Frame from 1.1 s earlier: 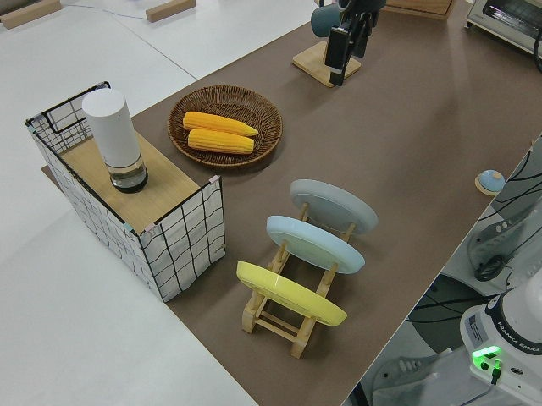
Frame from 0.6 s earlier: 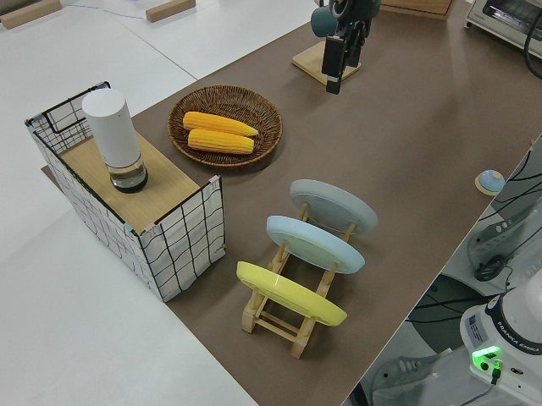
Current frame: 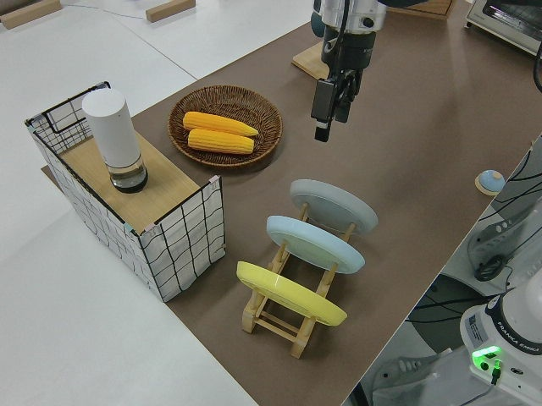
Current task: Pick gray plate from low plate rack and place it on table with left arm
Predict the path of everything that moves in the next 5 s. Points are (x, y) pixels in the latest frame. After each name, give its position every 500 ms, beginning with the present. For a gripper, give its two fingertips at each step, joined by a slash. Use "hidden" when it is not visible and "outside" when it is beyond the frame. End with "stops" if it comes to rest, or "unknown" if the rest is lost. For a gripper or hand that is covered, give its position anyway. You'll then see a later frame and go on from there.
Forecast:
gray plate: (334, 208) (334, 206) (335, 205) (335, 202) (340, 189) (356, 157) (354, 141) (357, 145) (363, 157) (360, 170) (357, 178)
robot's left gripper: (340, 123)/(322, 140) (349, 170)/(331, 186) (339, 195)/(329, 206) (334, 200)/(332, 202) (338, 184)/(336, 187) (359, 149)/(357, 152) (357, 133)/(356, 136) (359, 154)/(358, 158) (365, 164)/(364, 168) (373, 161)/(367, 181) (374, 157)/(366, 182)

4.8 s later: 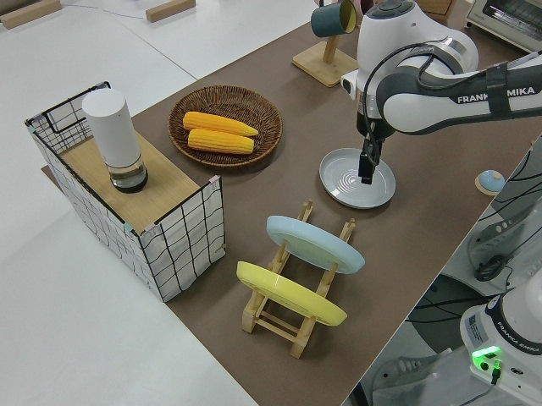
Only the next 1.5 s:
robot's left gripper: (374, 157)/(366, 182) (366, 149)/(356, 175) (366, 116)/(352, 139) (378, 89)/(356, 111)

